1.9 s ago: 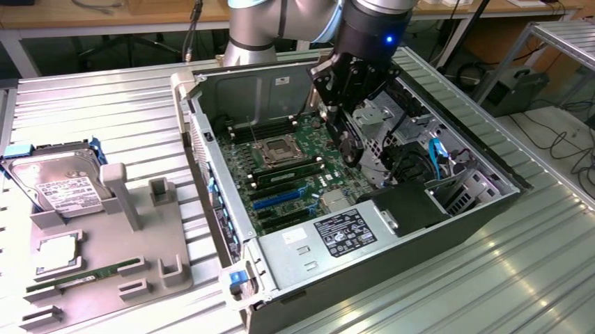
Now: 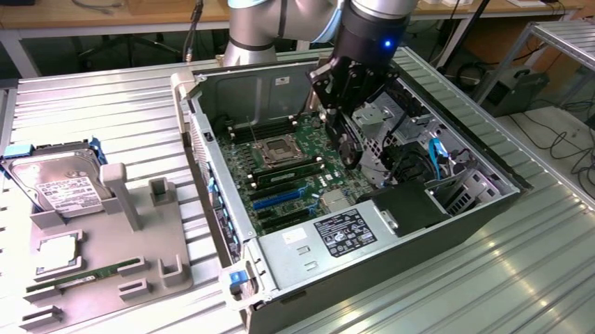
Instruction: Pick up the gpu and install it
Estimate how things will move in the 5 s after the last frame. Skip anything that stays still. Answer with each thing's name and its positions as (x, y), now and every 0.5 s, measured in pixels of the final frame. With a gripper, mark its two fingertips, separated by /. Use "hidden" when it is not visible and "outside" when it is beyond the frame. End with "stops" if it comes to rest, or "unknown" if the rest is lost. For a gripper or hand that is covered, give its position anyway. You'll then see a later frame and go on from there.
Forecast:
black graphics card: (338, 135) (338, 137) (333, 140) (324, 144) (324, 145) stops
gripper: (343, 121)/(333, 122) (343, 121)/(333, 123) (338, 125)/(329, 127) (332, 131)/(323, 132) (330, 132)/(321, 133) stops

